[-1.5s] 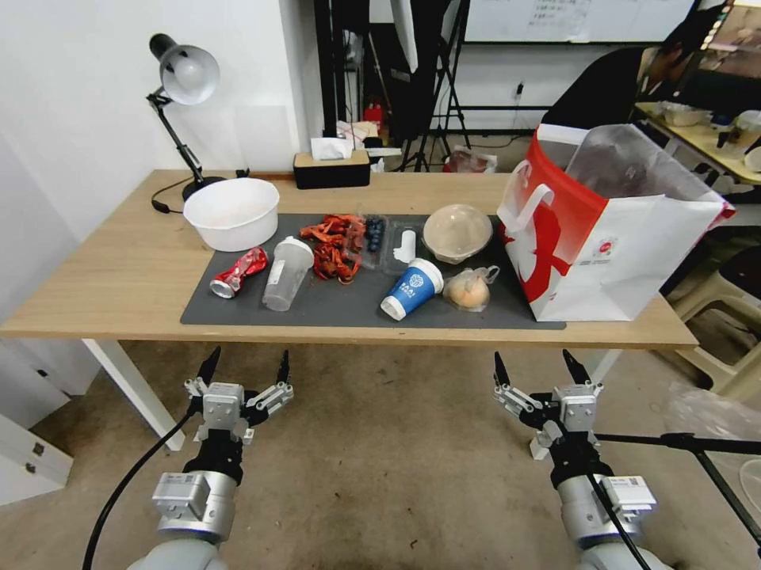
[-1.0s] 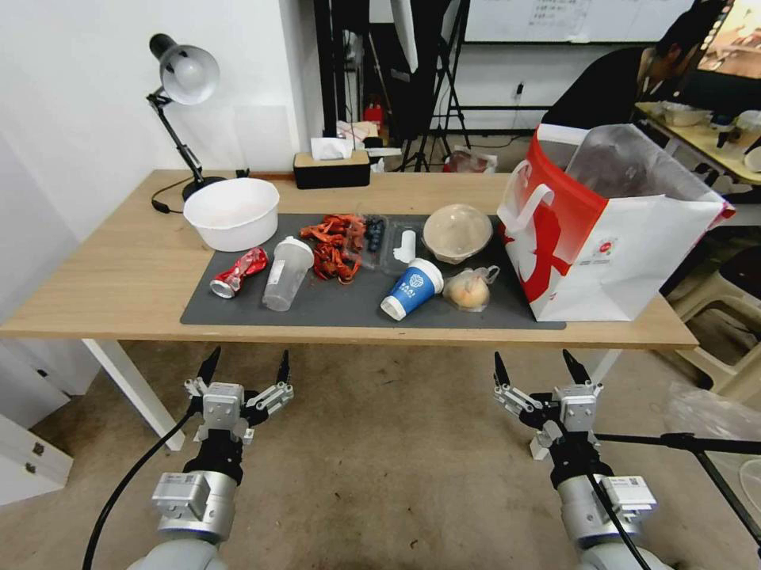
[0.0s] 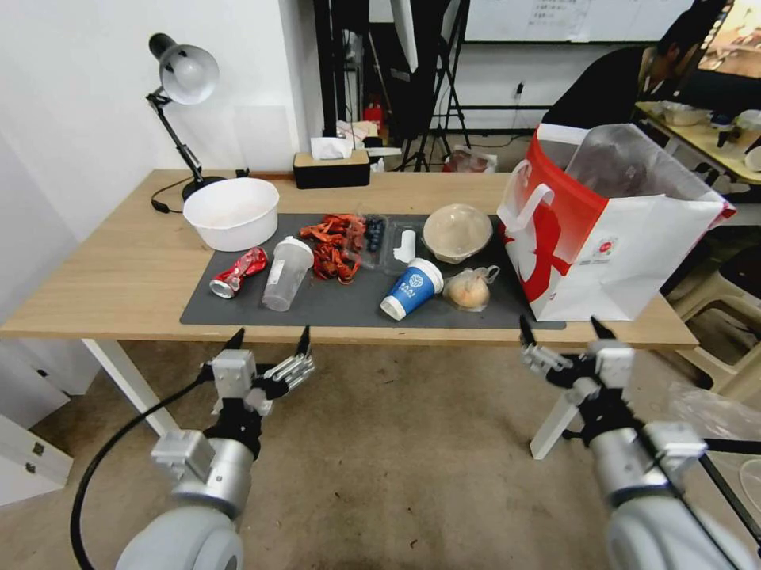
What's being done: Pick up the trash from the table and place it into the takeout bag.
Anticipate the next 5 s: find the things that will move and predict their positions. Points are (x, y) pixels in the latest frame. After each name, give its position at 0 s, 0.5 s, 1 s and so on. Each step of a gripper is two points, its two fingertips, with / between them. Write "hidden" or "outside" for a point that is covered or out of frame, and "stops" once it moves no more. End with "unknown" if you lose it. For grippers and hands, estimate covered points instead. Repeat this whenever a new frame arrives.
bun in clear plastic bag: (470, 290) (470, 290) (470, 290) (470, 290) (470, 290) (469, 289) (469, 286) (470, 267) (519, 197) (604, 138) (627, 147)
robot's right gripper: (593, 316)/(524, 315) (594, 297)/(527, 295) (541, 292)/(489, 291) (511, 284)/(464, 286) (500, 293)/(454, 297) (491, 290)/(451, 294) (485, 290)/(453, 292) (475, 283)/(466, 283) (505, 190)/(503, 190) (632, 142)/(629, 141) (638, 162)/(615, 155)

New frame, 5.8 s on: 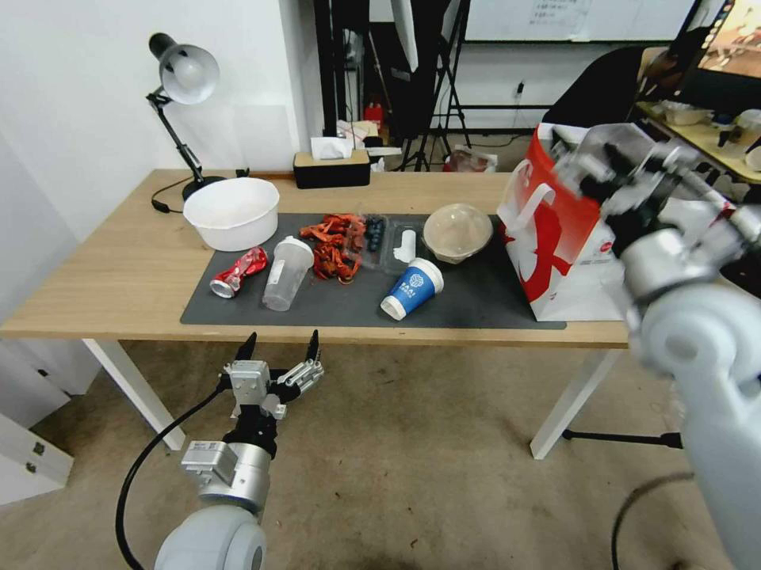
blue paper cup: (413, 289) (413, 289) (413, 289) (413, 289) (413, 289) (413, 289) (413, 289) (422, 267) (432, 245) (441, 223) (582, 158)
robot's right gripper: (608, 143)/(556, 130) (583, 237)/(514, 246) (583, 326)/(519, 326) (575, 337)/(513, 334) (522, 303)/(464, 298) (472, 283)/(421, 273) (442, 294)/(395, 280) (430, 297)/(390, 283) (420, 298)/(406, 293) (437, 241)/(437, 240) (595, 120)/(595, 120)

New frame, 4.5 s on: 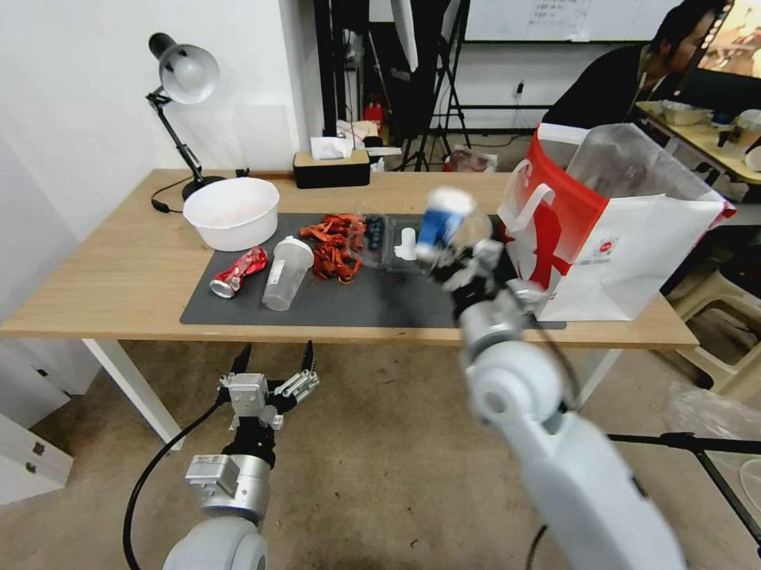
blue paper cup: (441, 223) (582, 158) hidden hidden hidden hidden hidden hidden hidden hidden hidden
robot's right gripper: (437, 241)/(437, 240) (595, 120)/(595, 120) (665, 150)/(641, 143) (643, 130)/(593, 105) (576, 211)/(510, 214) (568, 320)/(506, 319) (563, 327)/(502, 325) (542, 302)/(490, 290) (503, 266)/(463, 247) (483, 260)/(448, 237) (467, 256)/(449, 244)

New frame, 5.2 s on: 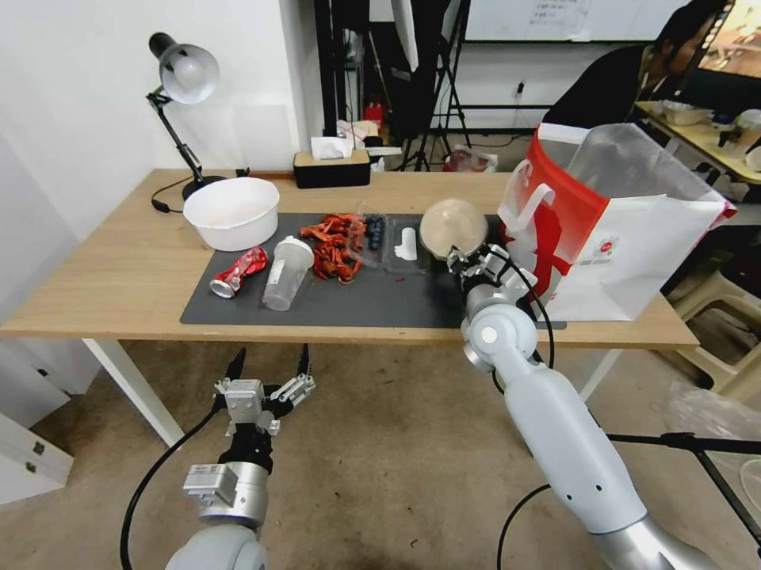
beige paper bowl: (454, 229) (452, 220) (460, 162) (549, 104) (620, 113) hidden hidden hidden hidden hidden hidden
robot's left gripper: (247, 350)/(306, 346) (249, 351)/(308, 347) (250, 351)/(309, 347) (252, 352)/(311, 348) (255, 352)/(315, 350) (251, 348)/(312, 346) (251, 348)/(312, 346) (252, 349)/(312, 346) (255, 349)/(314, 347) (257, 348)/(316, 347) (255, 326)/(312, 328)
robot's right gripper: (466, 255)/(455, 247) (469, 249)/(469, 249) (478, 199)/(478, 199) (588, 133)/(588, 133) (667, 151)/(665, 151) (682, 146)/(642, 142) (596, 175)/(540, 169) (574, 251)/(513, 252) (584, 326)/(525, 323) stops

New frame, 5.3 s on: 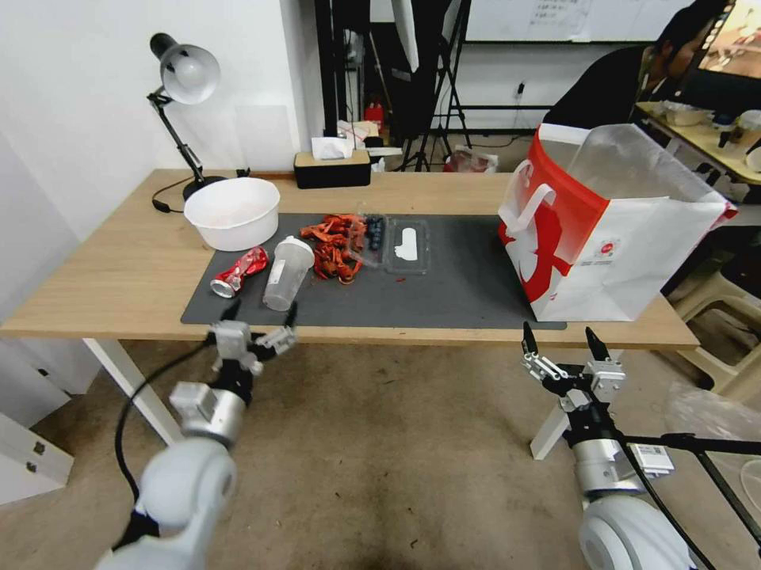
crushed red can: (239, 272) (239, 272) (239, 272) (239, 272) (240, 270) (247, 240) (291, 203) (342, 172) (398, 130) (505, 106) (581, 100)
robot's left gripper: (242, 302)/(296, 305) (204, 280)/(253, 283) (205, 282)/(251, 285) (206, 283)/(248, 286) (216, 282)/(244, 285) (216, 258)/(244, 263) (269, 212)/(292, 224) (317, 183)/(339, 197) (374, 137)/(396, 153) (481, 110)/(503, 130) (545, 106)/(568, 129)

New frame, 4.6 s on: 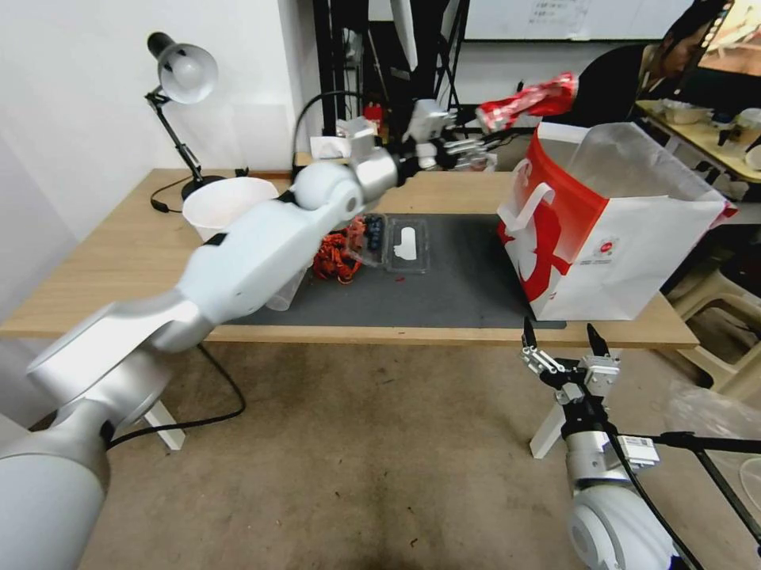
crushed red can: (529, 102) (591, 104) (631, 122) hidden hidden hidden hidden hidden hidden hidden hidden
robot's left gripper: (498, 108)/(521, 128) (552, 108)/(576, 132) (595, 122)/(619, 148) (597, 129)/(626, 164) (554, 102)/(595, 140) (445, 124)/(490, 142) (375, 149)/(419, 161) (314, 171)/(358, 179) (275, 214)/(320, 220) (238, 261)/(286, 267) (212, 290)/(263, 293)
robot's right gripper: (588, 324)/(528, 318) (587, 323)/(527, 317) (584, 322)/(525, 315) (585, 325)/(525, 318) (586, 324)/(526, 317) (582, 324)/(523, 317) (578, 325)/(519, 319) (575, 329)/(516, 323) (575, 329)/(515, 323) (570, 331)/(510, 325) (565, 331)/(506, 326)

